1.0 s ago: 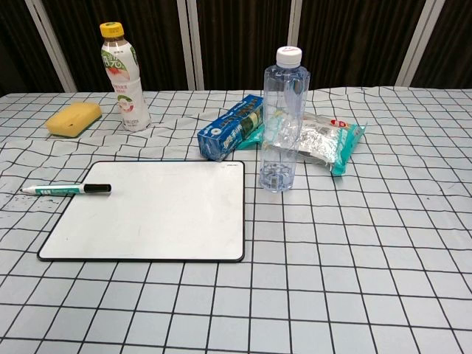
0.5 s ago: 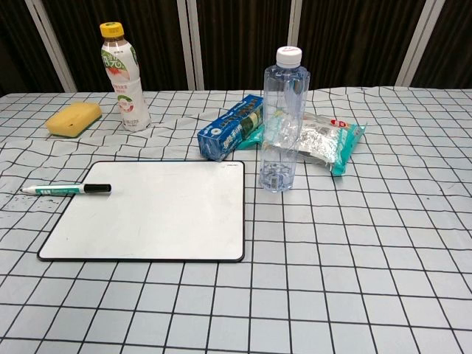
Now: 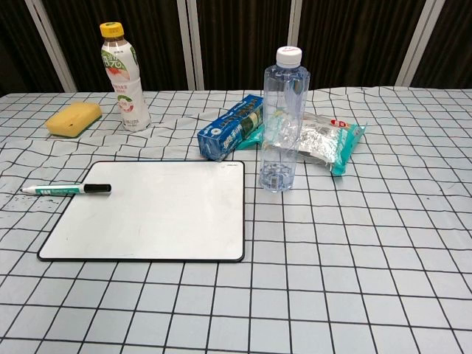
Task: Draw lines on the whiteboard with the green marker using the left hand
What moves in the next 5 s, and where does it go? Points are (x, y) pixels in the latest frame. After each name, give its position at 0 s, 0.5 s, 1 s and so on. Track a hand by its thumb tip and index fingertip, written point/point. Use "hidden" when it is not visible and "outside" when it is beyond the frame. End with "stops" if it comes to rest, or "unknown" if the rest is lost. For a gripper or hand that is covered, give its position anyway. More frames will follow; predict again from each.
green marker with black cap: (67, 190) (67, 190) (67, 190) (66, 190) (71, 178) (106, 156) (170, 150) (188, 160) (170, 161) (138, 114) (178, 162)
left robot hand: outside (16, 186)/(21, 164) (46, 194)/(53, 176) (62, 197)/(65, 183) (72, 186)/(72, 173) (107, 166)/(104, 152) (172, 163)/(166, 148) (189, 172)/(184, 158) (170, 172)/(167, 159) (141, 125)/(134, 111) (178, 174)/(174, 160)

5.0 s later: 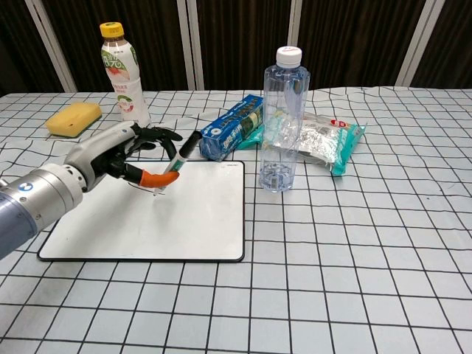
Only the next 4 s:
green marker with black cap: (178, 162) (196, 168) (184, 175) (148, 166) (100, 123) (47, 134) (38, 173) (59, 187) (69, 186)
left robot hand: (178, 174)/(174, 160) (197, 180)/(192, 166) (185, 186)/(180, 173) (148, 178)/(144, 163) (103, 138)/(97, 119) (52, 146)/(49, 129) (40, 181)/(40, 167) (50, 201)/(57, 176) outside

